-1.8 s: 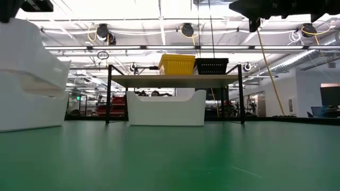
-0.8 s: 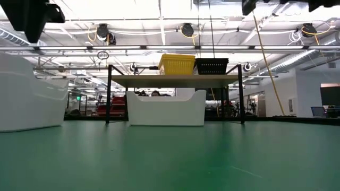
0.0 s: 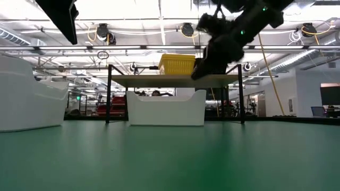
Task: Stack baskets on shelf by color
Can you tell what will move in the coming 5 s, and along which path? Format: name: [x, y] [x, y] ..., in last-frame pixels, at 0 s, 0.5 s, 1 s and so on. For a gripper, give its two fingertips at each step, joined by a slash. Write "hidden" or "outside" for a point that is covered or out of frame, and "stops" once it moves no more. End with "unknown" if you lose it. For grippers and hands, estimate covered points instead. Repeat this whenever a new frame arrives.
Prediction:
white plastic basket: [166, 108] [166, 107] [175, 88] [192, 55] [206, 31] [214, 44] [217, 58] [164, 44] [138, 41] [113, 37] [89, 32]
robot's left gripper: [76, 44]/[73, 41] [80, 43]/[78, 40] [83, 42]/[80, 39] [108, 32]/[99, 30] outside [169, 25]/[142, 33] [144, 71]/[141, 72] [104, 35]/[103, 35] [87, 31]/[86, 31] [96, 61]/[95, 62] [74, 49]/[73, 49]
robot's right gripper: [192, 73]/[192, 72] [199, 91]/[196, 89] [210, 113]/[209, 112] [217, 76]/[216, 76] [220, 75]/[220, 75] [219, 92]/[219, 92] [225, 104]/[223, 103] [212, 93]/[193, 84] [174, 50]/[160, 41] [154, 2]/[153, 2] outside

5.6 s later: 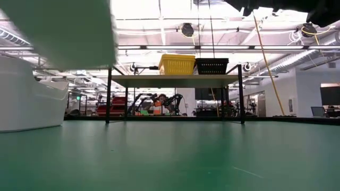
white plastic basket: [61, 27] [70, 42] [75, 27] [44, 40] [42, 44] [43, 45] [32, 49] [30, 50] [35, 49] [39, 48] [31, 51]
robot's left gripper: [31, 17]/[30, 17] [54, 48]/[53, 48] [56, 33]/[55, 33] outside [22, 49]/[19, 50] [18, 52]/[15, 52] outside [2, 62]/[0, 62] [15, 58]/[8, 59] [19, 56]/[12, 57] outside
robot's right gripper: outside outside outside outside outside outside/[206, 4] [200, 1]/[200, 12] [200, 2]/[200, 12] [200, 0]/[199, 11] [200, 0]/[199, 11] [172, 17]/[173, 26]

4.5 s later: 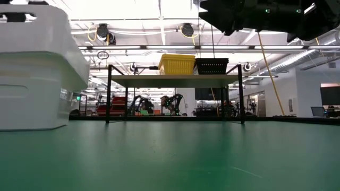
white plastic basket: [39, 48] [31, 51] [30, 57] [31, 57] [34, 56] [68, 55] [102, 54] [117, 54] [117, 54] [126, 47] [131, 38]
white plastic basket: [33, 92] [33, 92] [33, 92] [32, 91] [37, 91] [68, 88] [100, 87] [114, 88] [114, 88] [124, 88] [130, 89]
white plastic basket: [33, 103] [33, 103] [33, 103] [33, 103] [37, 103] [68, 101] [100, 101] [114, 101] [114, 101] [124, 102] [129, 102]
robot's left gripper: [19, 56]/[12, 57] outside outside outside outside [24, 66]/[19, 67] [78, 40]/[74, 41] [94, 26]/[91, 27] [96, 20]/[91, 19] [88, 20]/[84, 15] [87, 23]/[84, 18]
robot's right gripper: [200, 0]/[199, 11] [172, 17]/[173, 26] [111, 29]/[119, 38] [79, 59]/[85, 64] [71, 70]/[75, 73] [129, 20]/[130, 24] [174, 5]/[172, 12] outside [160, 9]/[149, 21] [157, 24]/[156, 25] outside

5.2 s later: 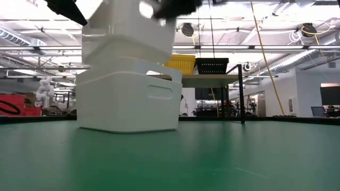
white plastic basket: [129, 34] [138, 63] [139, 73] [144, 76] [150, 71] [146, 56] [141, 40] [137, 34] [135, 28] [138, 46] [141, 47]
white plastic basket: [129, 89] [138, 88] [139, 88] [144, 88] [149, 83] [144, 65] [139, 47] [135, 39] [134, 34] [137, 51] [140, 52]
white plastic basket: [129, 102] [137, 102] [139, 102] [143, 102] [148, 95] [143, 74] [137, 54] [132, 44] [132, 39] [136, 57] [139, 58]
robot's left gripper: [87, 23]/[84, 18] [83, 26]/[81, 21] [84, 25]/[82, 20] [92, 21]/[90, 16] [92, 22]/[91, 18] [91, 23]/[90, 18] [91, 26]/[90, 21] [98, 30]/[99, 26] [103, 35]/[105, 32] stops
robot's right gripper: [154, 7]/[154, 7] [165, 52]/[165, 52] [176, 42]/[161, 46] [178, 96]/[161, 94] [173, 80]/[171, 80] outside [143, 10]/[143, 10] [139, 39]/[139, 39] [137, 30]/[137, 30] [141, 46]/[141, 46] [143, 47]/[143, 48]

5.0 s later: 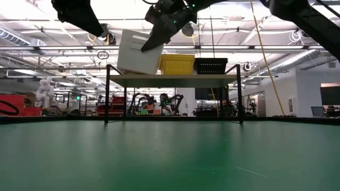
robot's left gripper: [102, 35]/[104, 33] [102, 35]/[104, 33] [102, 35]/[104, 33] [102, 35]/[104, 32] [108, 26]/[112, 25] [127, 37]/[130, 34] [113, 47]/[115, 43] [97, 54]/[98, 51] [91, 70]/[92, 68] [87, 54]/[87, 52] [91, 67]/[91, 64]
robot's right gripper: [143, 47]/[143, 48] [142, 47]/[142, 47] [144, 43]/[144, 44] [144, 47]/[144, 50] outside [221, 0]/[220, 5] [244, 25]/[241, 29] [255, 35]/[252, 40] [258, 58]/[254, 60] [266, 47]/[263, 49] [265, 50]/[262, 53]

